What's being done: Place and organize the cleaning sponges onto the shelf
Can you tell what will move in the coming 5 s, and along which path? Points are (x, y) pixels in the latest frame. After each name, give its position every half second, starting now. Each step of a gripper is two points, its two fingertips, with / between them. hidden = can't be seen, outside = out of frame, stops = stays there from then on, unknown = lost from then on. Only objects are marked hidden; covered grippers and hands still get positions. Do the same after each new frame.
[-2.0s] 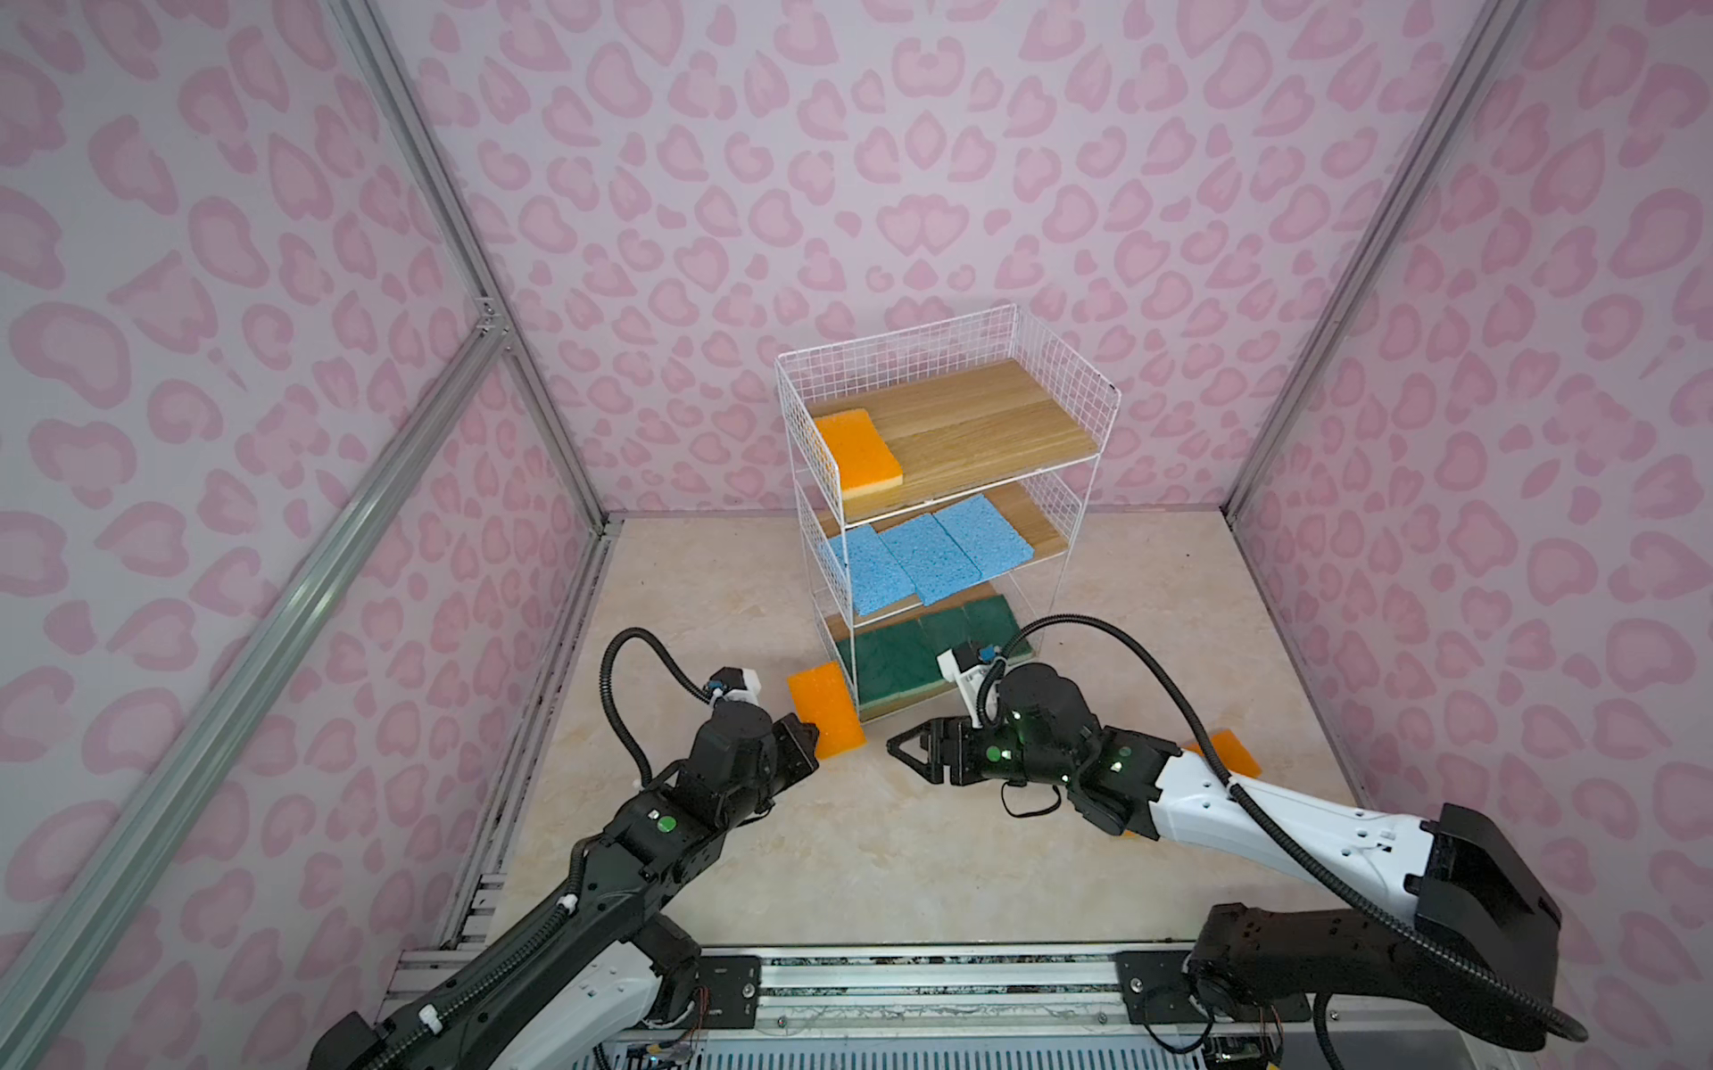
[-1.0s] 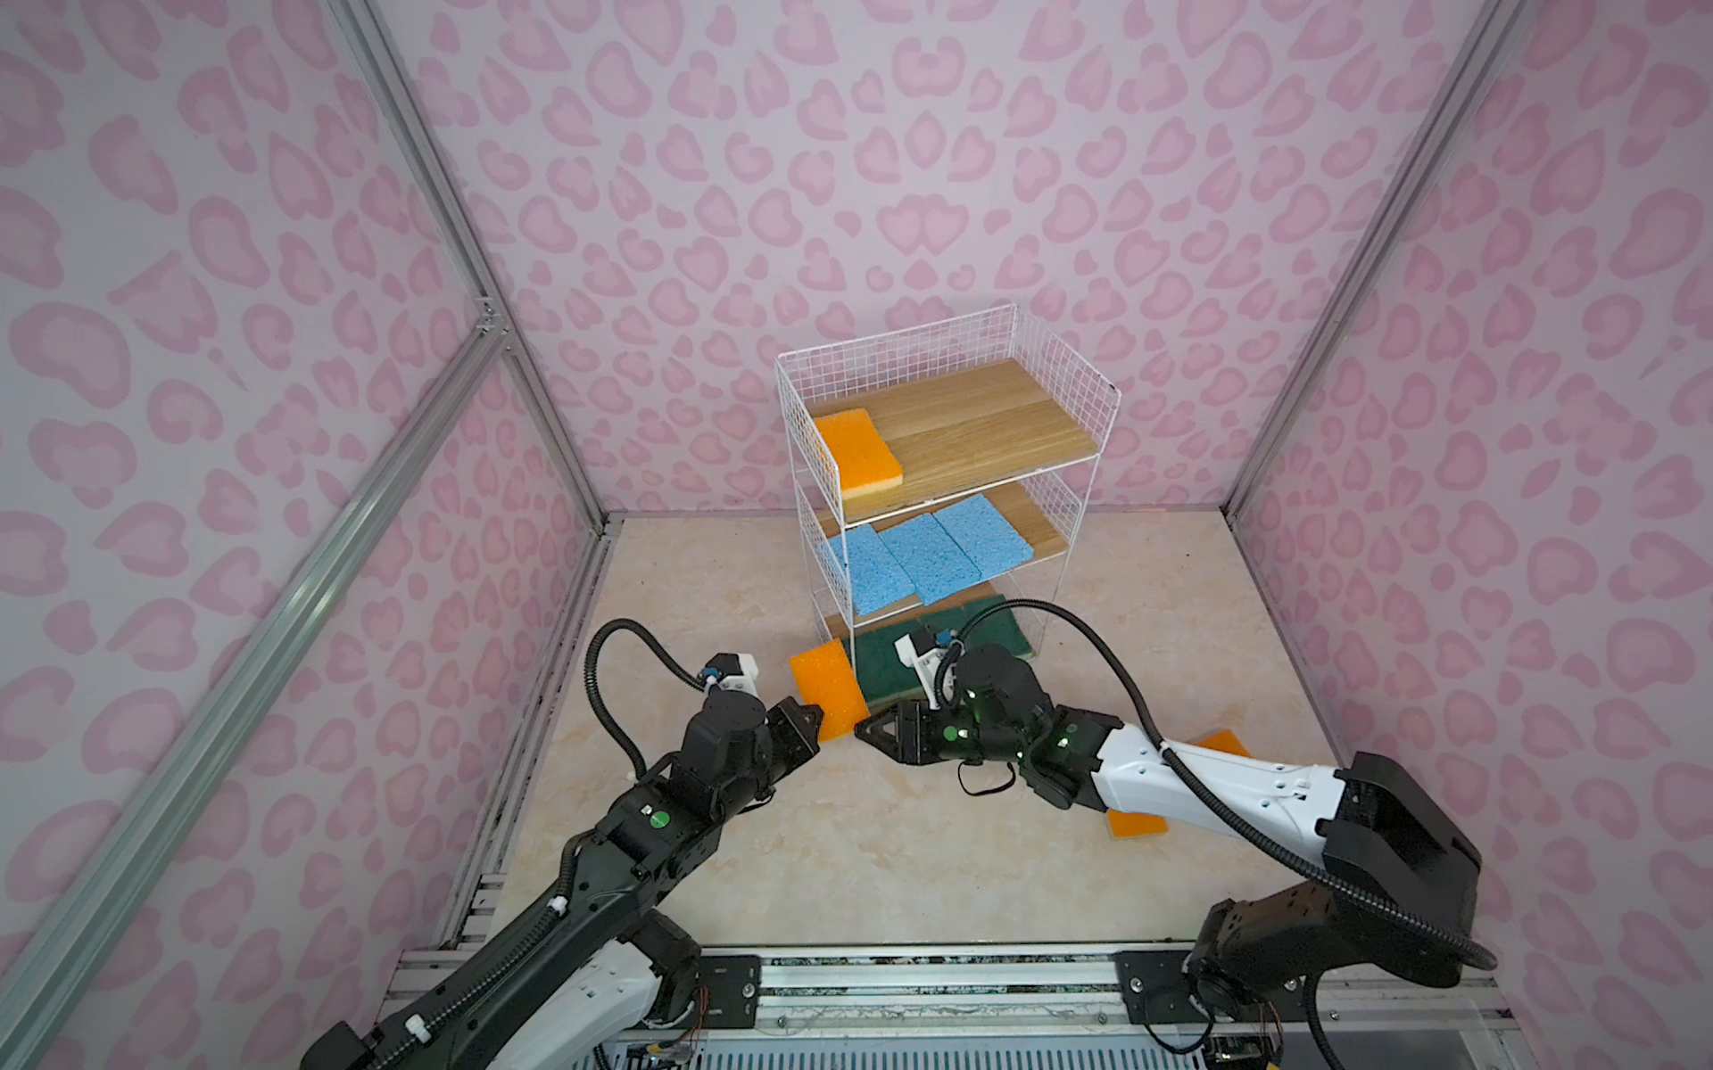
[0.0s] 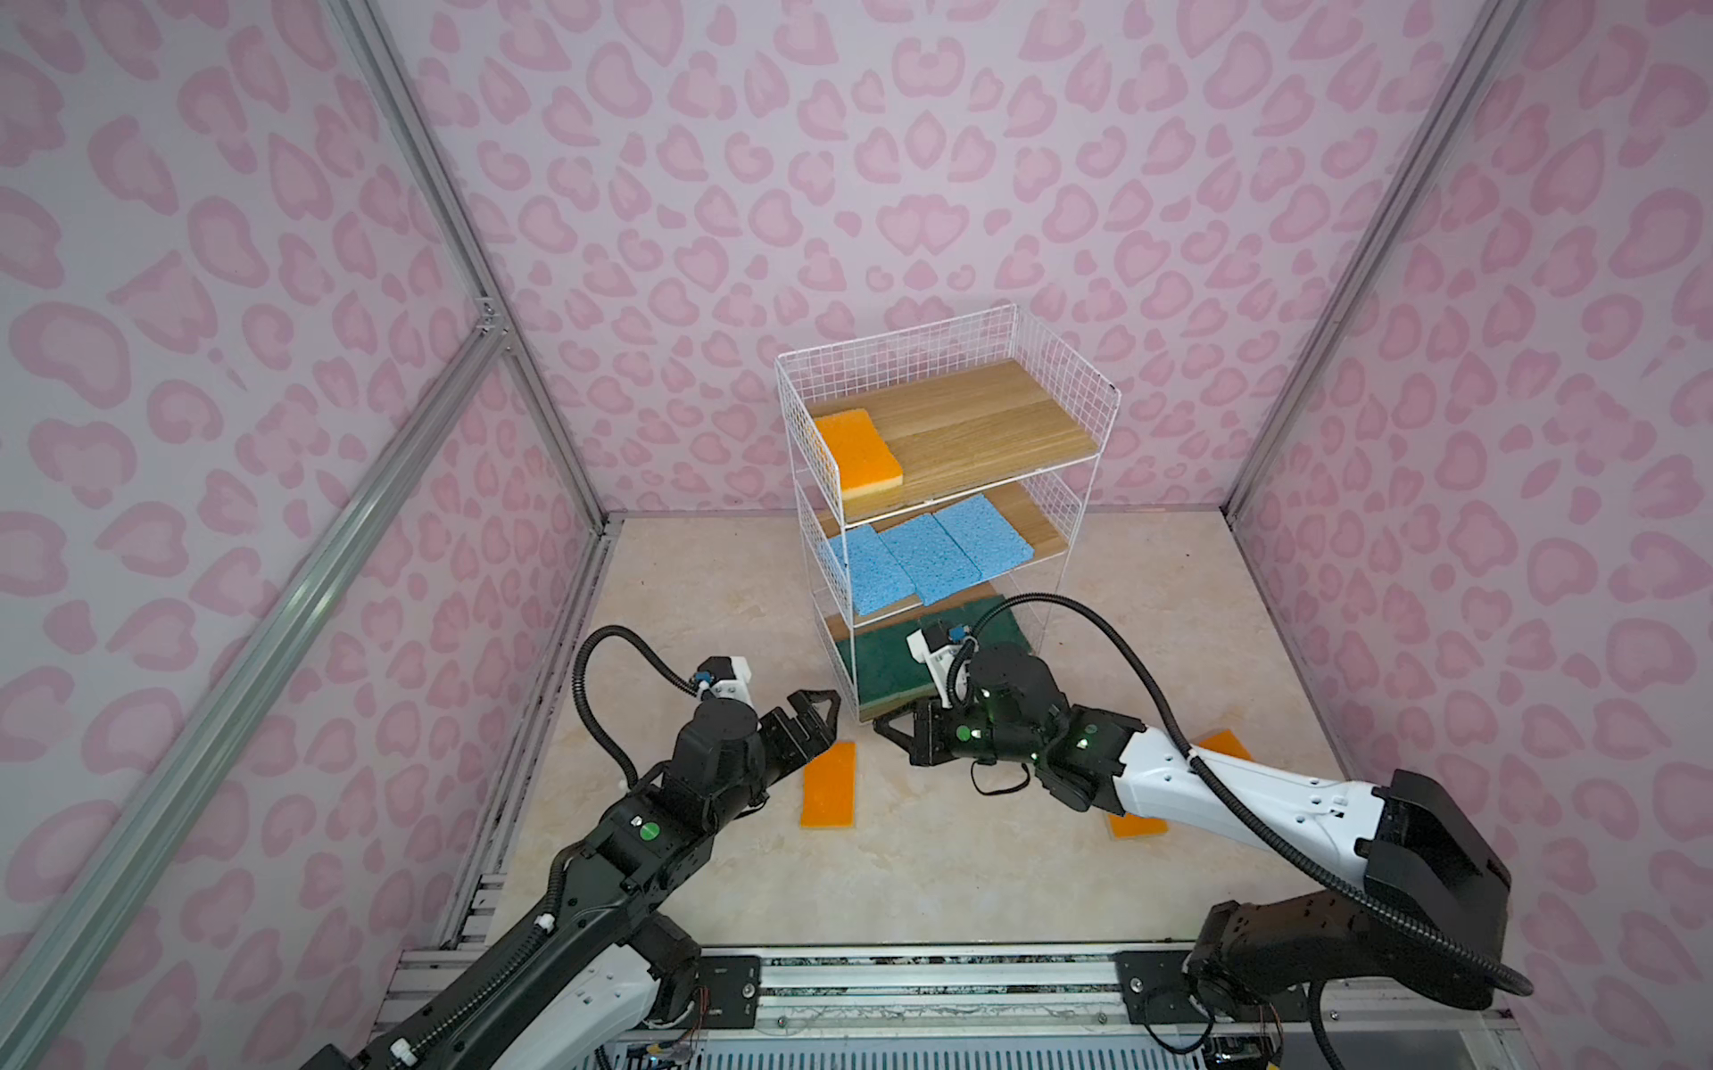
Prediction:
orange sponge: (830, 784) (830, 784) (830, 784) (833, 778) (839, 764) (836, 731) (837, 713) (836, 704) (835, 701) (840, 704) (907, 690)
robot's left gripper: (790, 727)/(837, 697) (785, 759)/(819, 740) (790, 799)/(824, 783) (806, 795)/(834, 782) (823, 779)/(825, 778) (822, 742)/(824, 740) (826, 724)/(828, 723) (825, 715)/(826, 714) (827, 716)/(828, 715) (803, 730)/(840, 699) (787, 742)/(833, 712)
robot's right gripper: (875, 725)/(875, 725) (880, 732)/(891, 731) (889, 729)/(908, 727) (890, 727)/(909, 726) (894, 730)/(917, 728) (884, 750)/(914, 746) (869, 741)/(893, 739) (859, 735)/(882, 734) (862, 728)/(869, 729) (876, 728)/(877, 728) (942, 721)/(943, 720)

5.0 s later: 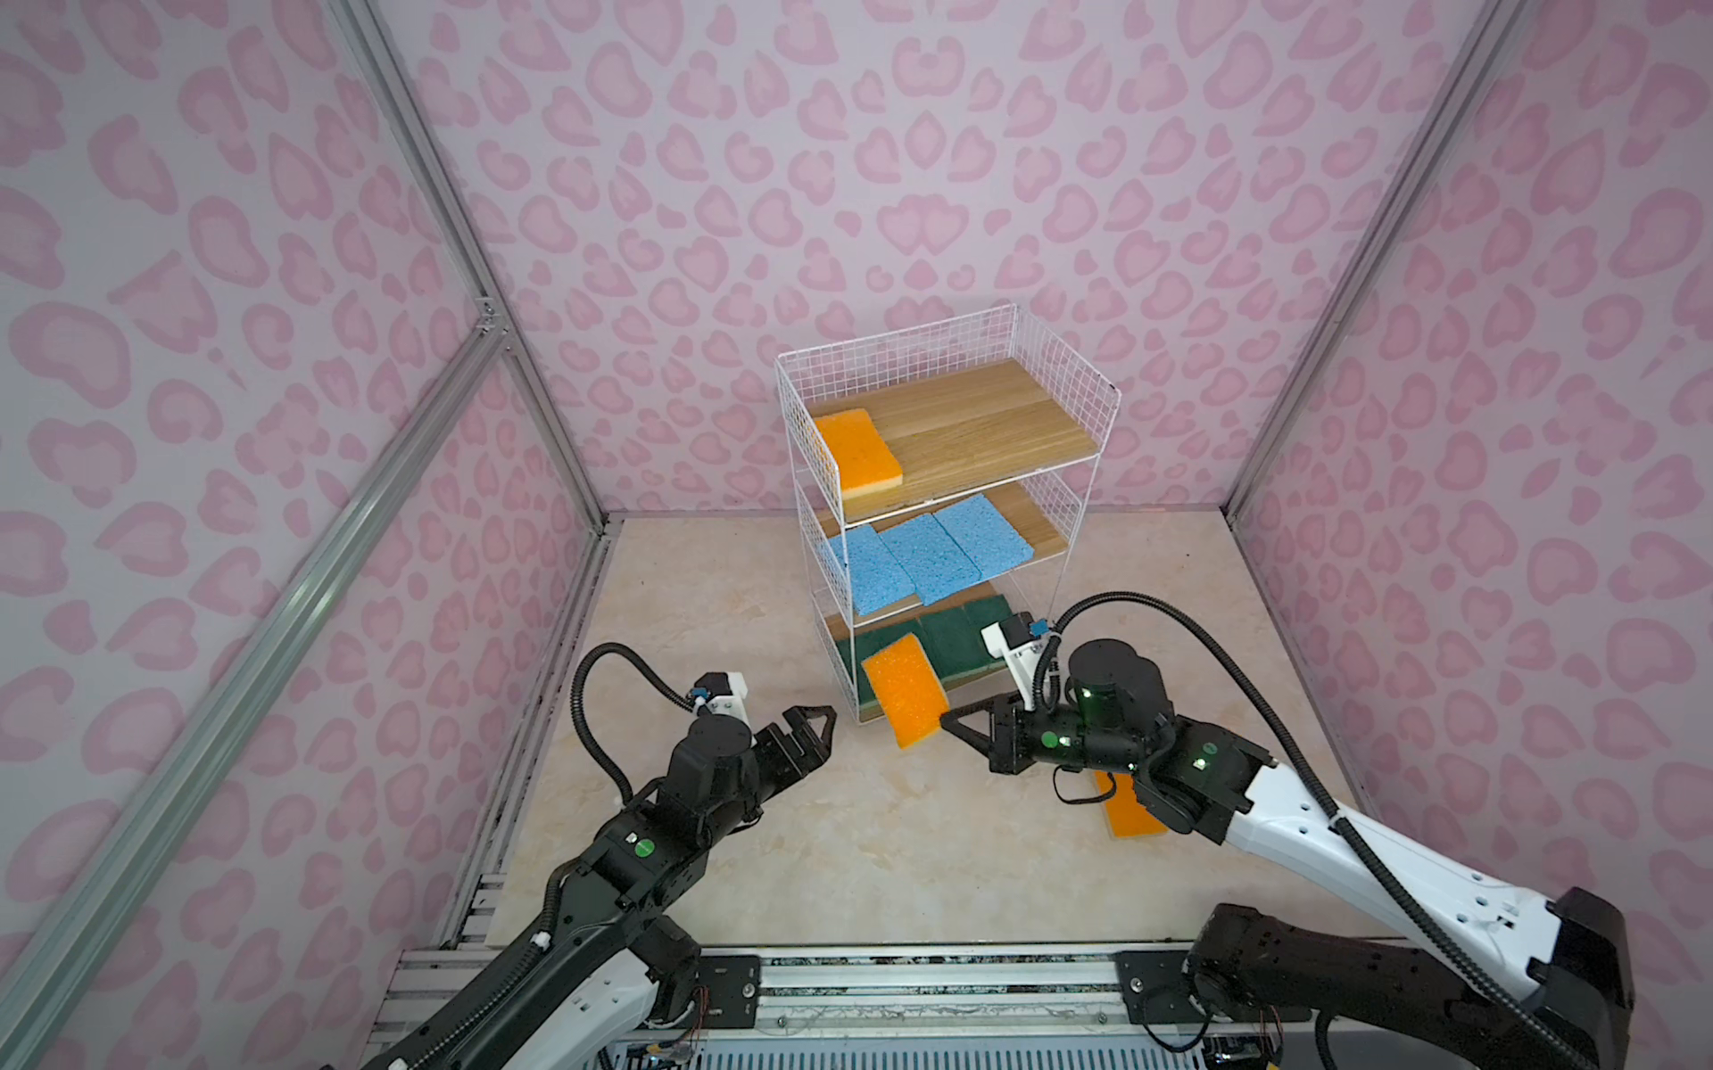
orange sponge: (907, 690) (966, 613) (979, 506) (964, 427) (938, 412) (916, 417) (912, 428) stops
robot's left gripper: (787, 742)/(833, 712) (791, 727)/(844, 702) (788, 718)/(843, 697) (787, 717)/(844, 699) (785, 719)/(843, 701) (782, 722)/(839, 703) (779, 720)/(836, 701) (779, 721)/(836, 702) (790, 734)/(849, 721) (817, 758)/(879, 751) (823, 766)/(884, 757)
robot's right gripper: (942, 721)/(943, 720) (1017, 655)/(1018, 654) (1022, 537)/(1023, 537) (1021, 432)/(1022, 432) (985, 418)/(986, 418) (949, 451)/(951, 450) (945, 450)/(960, 449) (948, 447)/(977, 444) (1011, 487)/(1056, 479) (1055, 627)/(1104, 629) (1072, 727)/(1121, 739)

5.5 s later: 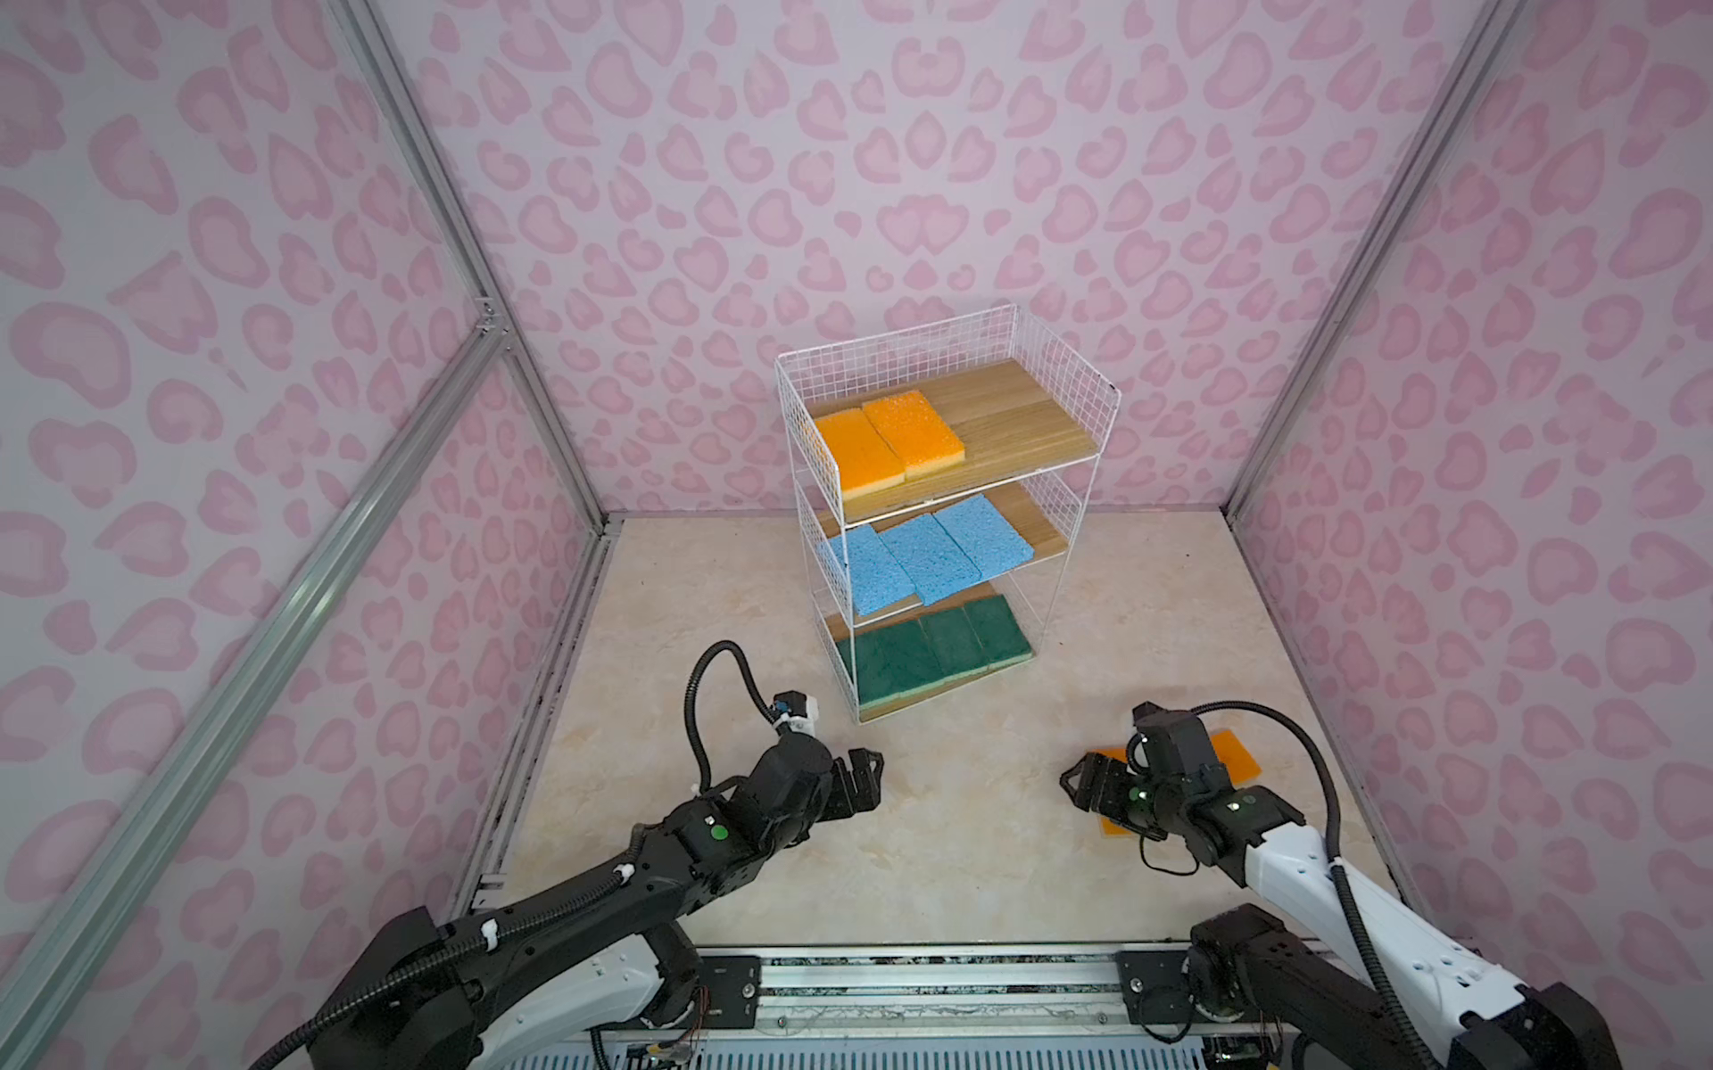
orange sponge: (1124, 792) (1119, 792) (1119, 792) (1116, 792) (1071, 781) (1000, 783) (990, 784) (993, 784) (1006, 786) (994, 786) (991, 786)
robot's left gripper: (821, 770)/(882, 760) (818, 771)/(878, 761) (817, 775)/(877, 765) (825, 770)/(886, 761) (823, 773)/(883, 763) (829, 776)/(884, 768) (902, 782)/(956, 780) (956, 782)/(990, 778) (983, 781)/(985, 780) (951, 757)/(953, 756) (938, 759)/(956, 754)
robot's right gripper: (1061, 781)/(1105, 801) (971, 769)/(1010, 781) (990, 728)/(1029, 741) (1081, 778)/(1126, 802) (1035, 783)/(1075, 802) (971, 768)/(1004, 785) (1033, 739)/(1064, 760) (1048, 751)/(1077, 772) (1050, 754)/(1079, 774) (1023, 761)/(1049, 775) (1001, 740)/(1028, 752)

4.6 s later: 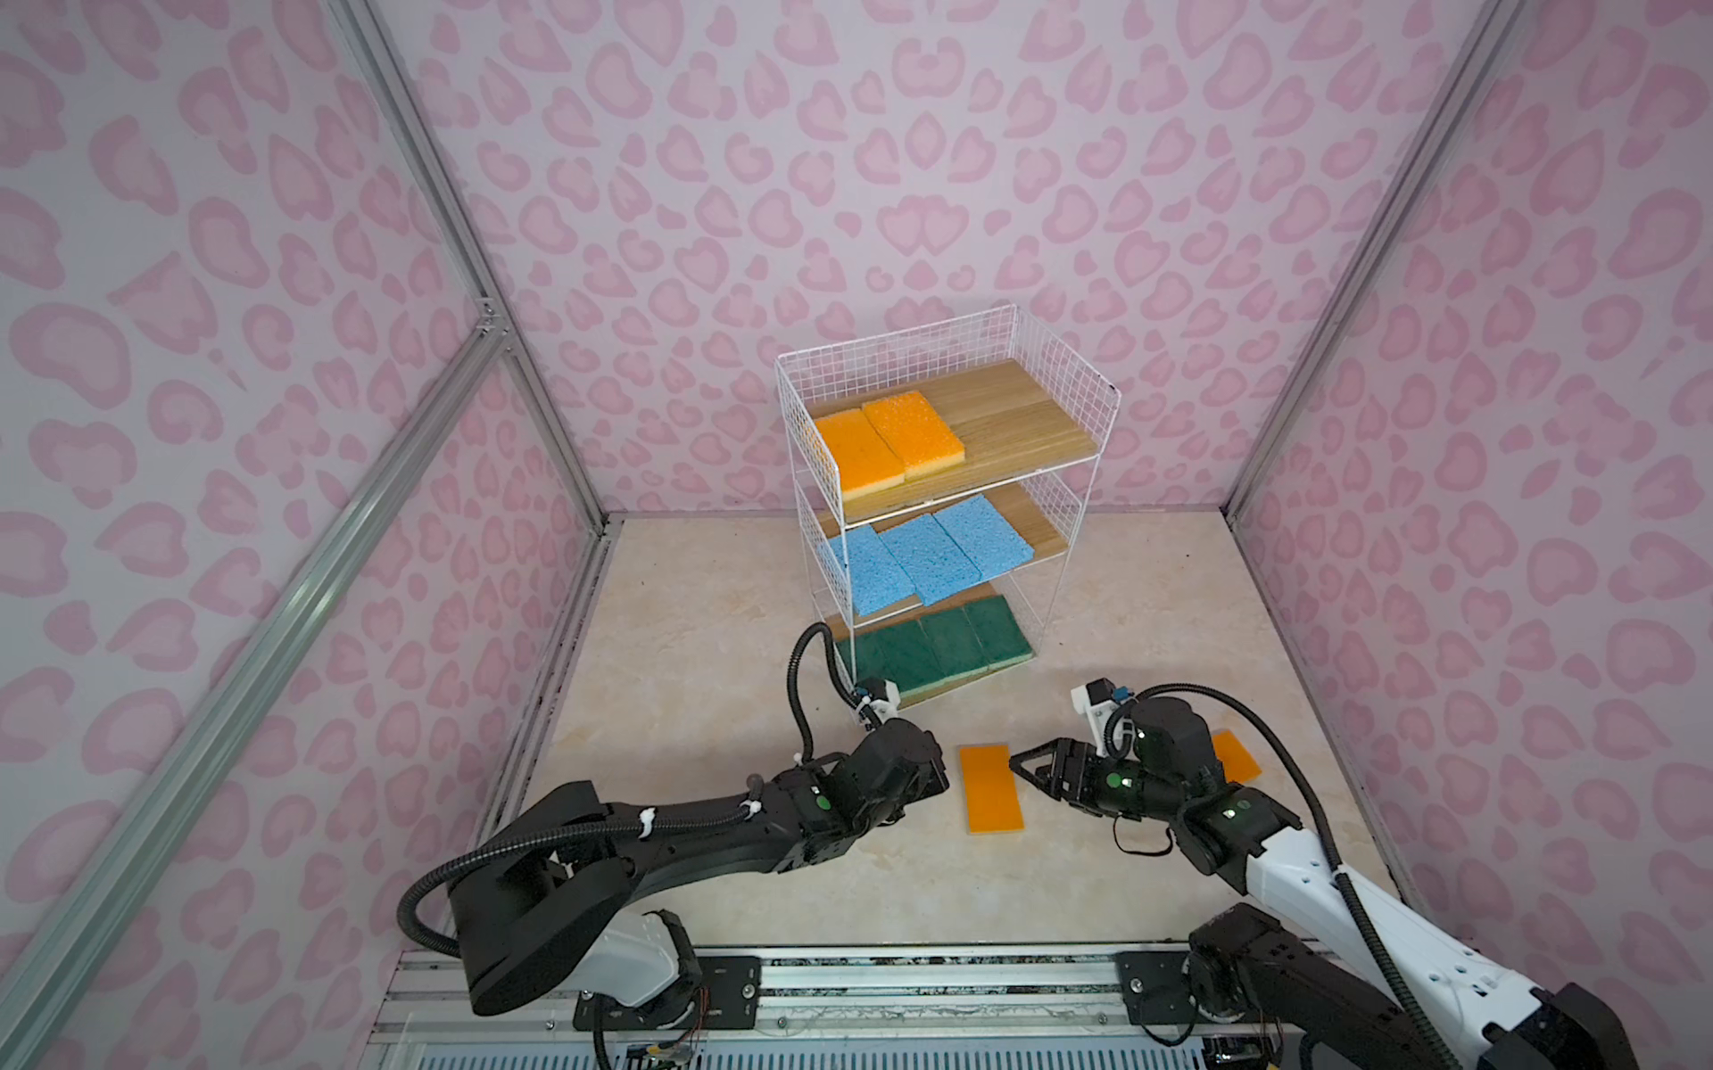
orange sponge: (990, 786) (992, 786) (991, 786) (957, 774) (914, 757) (877, 734) (875, 727) (875, 725) (913, 698) (959, 645) (1005, 513)
robot's left gripper: (940, 751)/(941, 750) (949, 770)/(975, 765) (968, 788)/(992, 784) (972, 777)/(975, 777) (894, 760)/(895, 758) (863, 740)/(865, 738) (864, 734)/(865, 732) (863, 733)/(865, 731) (832, 743)/(880, 708) (800, 737)/(856, 709) (797, 722)/(861, 709)
robot's right gripper: (1010, 762)/(1034, 773) (1011, 733)/(1038, 747) (1035, 732)/(1061, 749) (1031, 739)/(1059, 757) (984, 752)/(1013, 764) (936, 751)/(960, 759) (907, 746)/(924, 752) (912, 745)/(913, 745) (936, 724)/(937, 724) (1006, 681)/(1007, 681) (1058, 550)/(1059, 550)

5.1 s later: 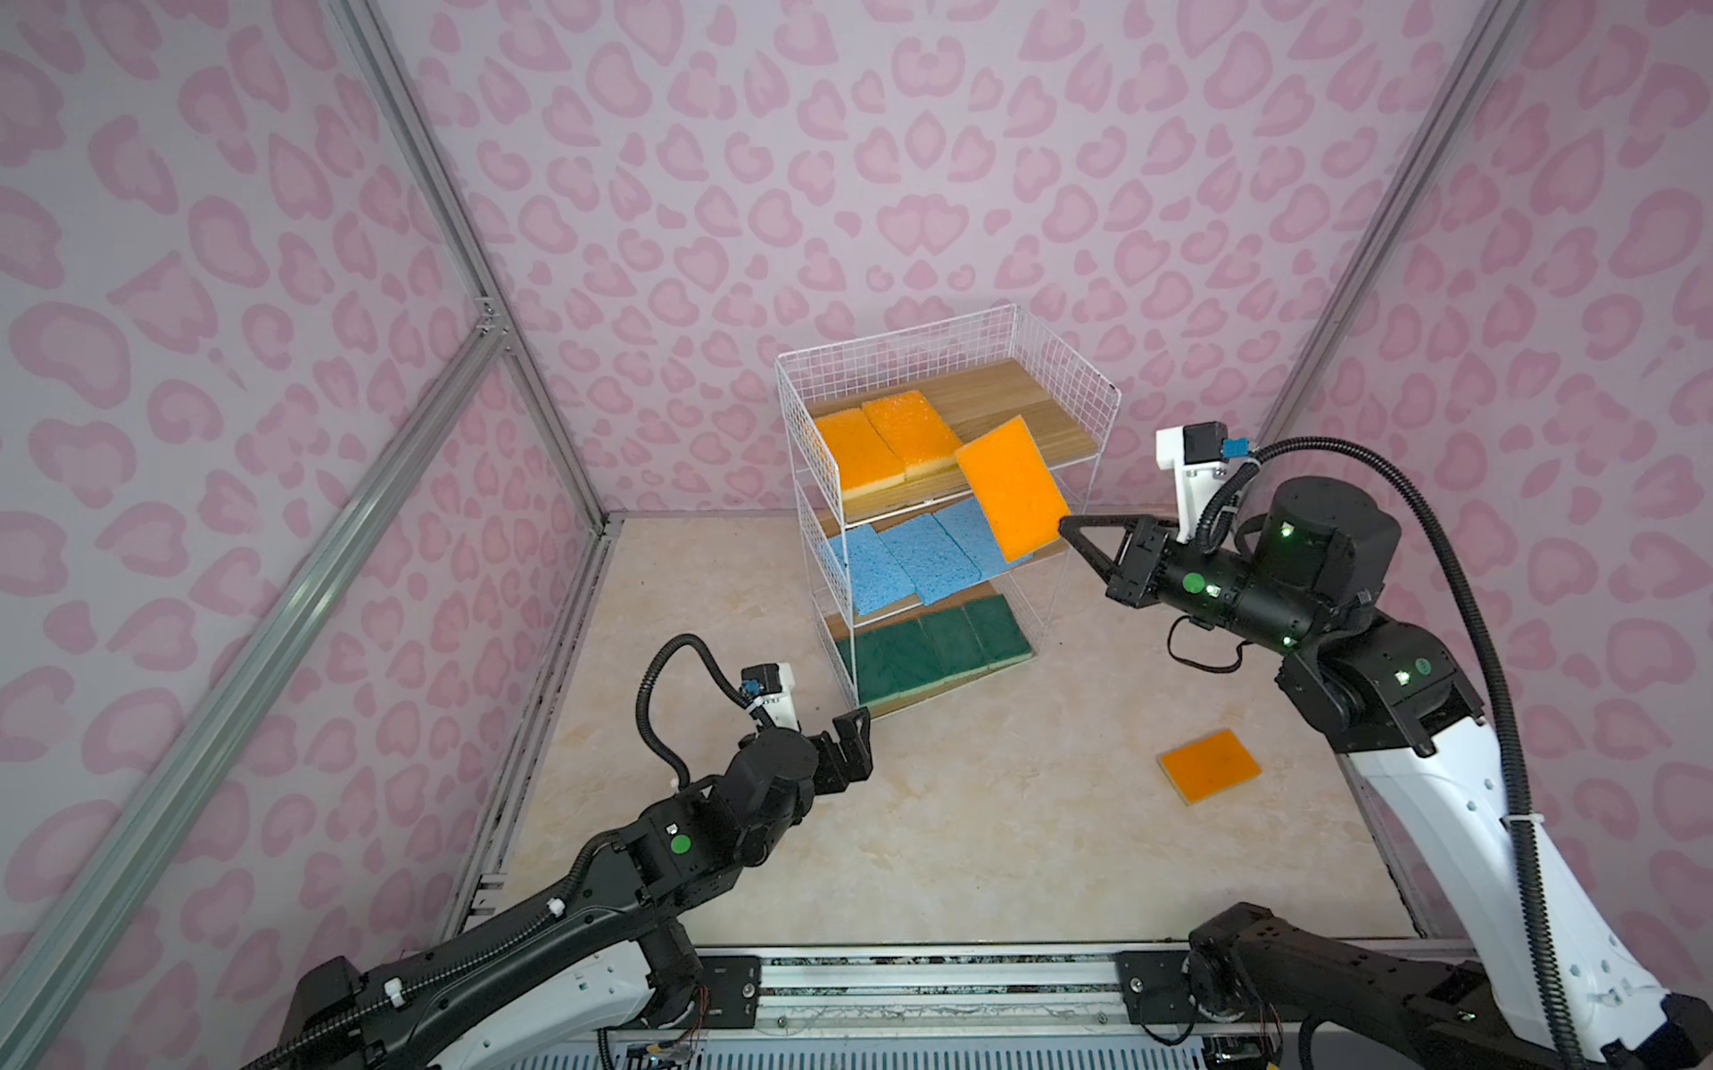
orange sponge: (1014, 487) (1000, 424) (980, 377) (975, 389) (969, 407) stops
robot's left gripper: (802, 723)/(867, 712) (800, 719)/(867, 713) (795, 722)/(862, 717) (793, 725)/(860, 720) (794, 725)/(860, 720) (794, 725)/(860, 720) (794, 723)/(861, 718) (801, 734)/(868, 731) (813, 736)/(879, 734) stops
robot's right gripper: (1062, 523)/(1064, 523) (1054, 409)/(1055, 409) (1022, 400)/(1024, 400) (1010, 420)/(1011, 420) (995, 418)/(1015, 420) (990, 422)/(1024, 426) (1004, 427)/(1047, 430) (1049, 560)/(1094, 561) (1114, 687)/(1163, 704) (1162, 738)/(1217, 774) (1157, 757)/(1198, 802)

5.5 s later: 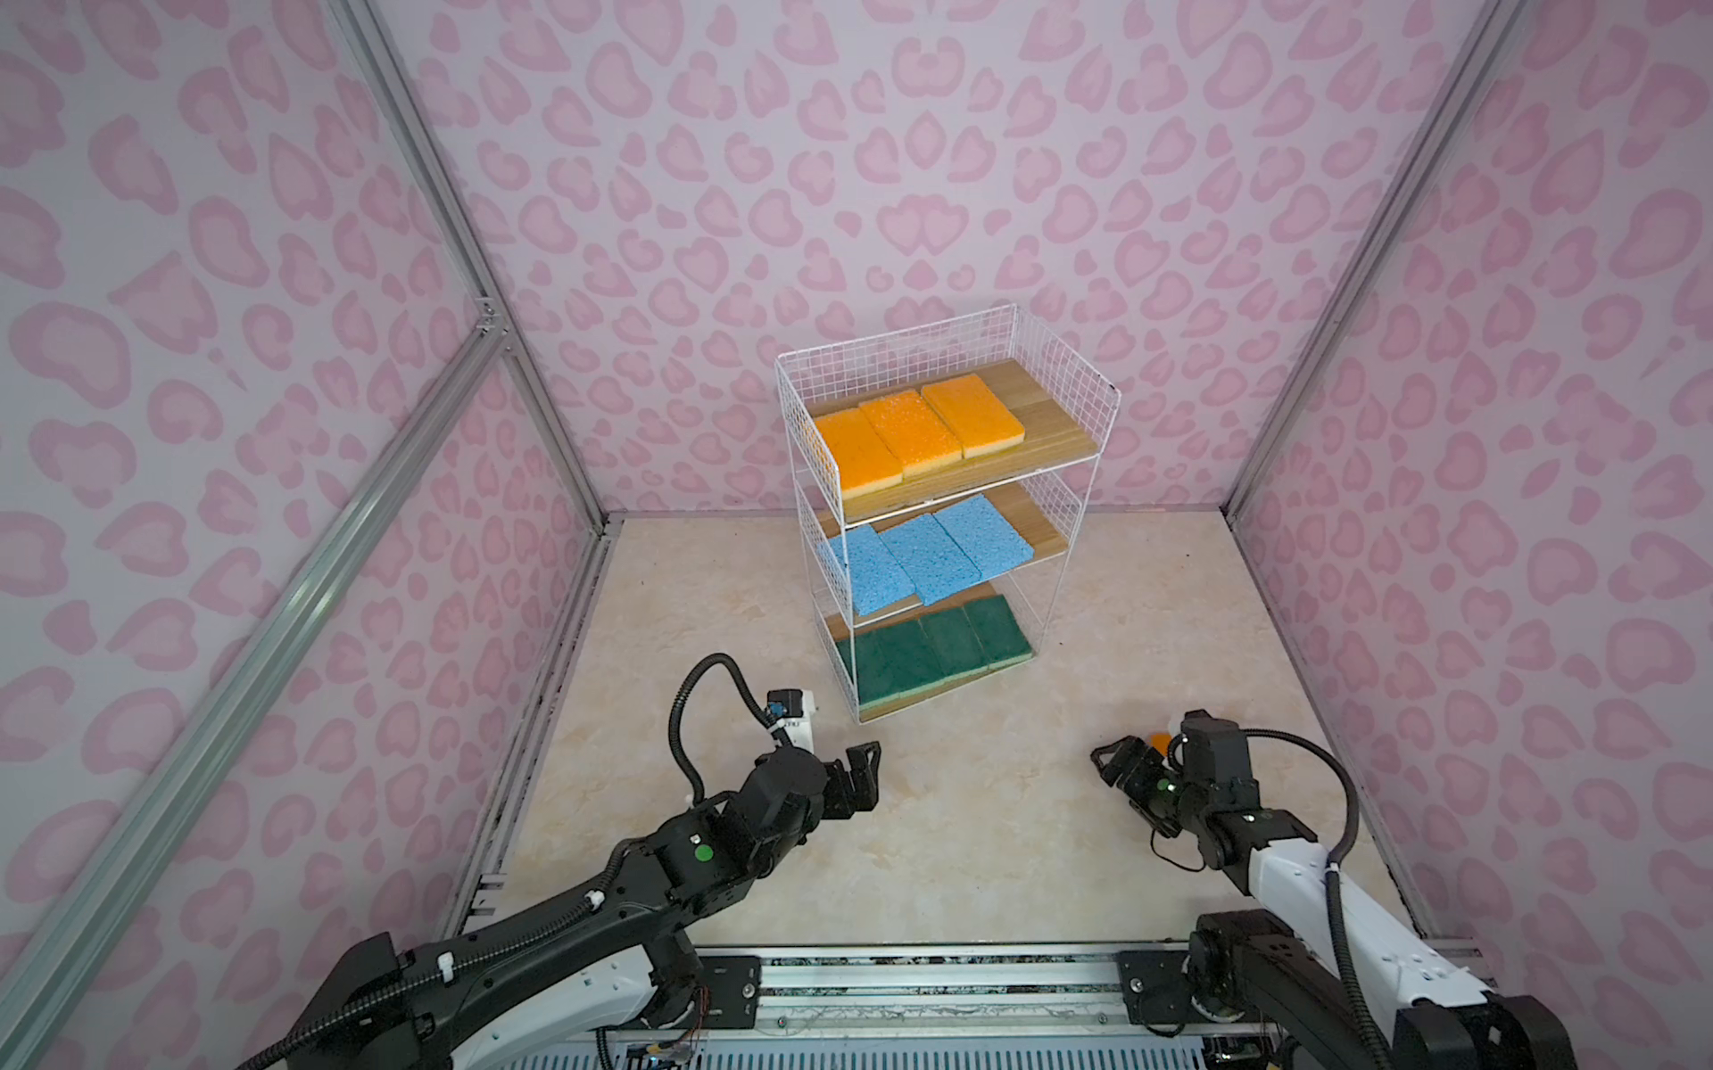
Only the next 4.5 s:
orange sponge: (1194, 757) (1195, 754) (1184, 752) (1118, 755) (1052, 760) (1041, 760) (1040, 758) (1034, 755) (1024, 751) (1020, 749)
robot's left gripper: (815, 749)/(878, 747) (815, 750)/(878, 747) (814, 752)/(877, 750) (814, 754)/(877, 752) (816, 756)/(881, 754) (868, 754)/(898, 756) (914, 751)/(962, 758) (927, 757)/(975, 765) (953, 749)/(995, 757) (983, 757)/(1013, 763)
robot's right gripper: (1094, 755)/(1128, 788) (1071, 718)/(1109, 747) (1136, 719)/(1179, 755) (1052, 735)/(1096, 758) (983, 735)/(1020, 751) (1055, 731)/(1083, 754) (1060, 767)/(1091, 795) (1032, 722)/(1061, 746) (1045, 711)/(1076, 734) (1060, 733)/(1092, 755)

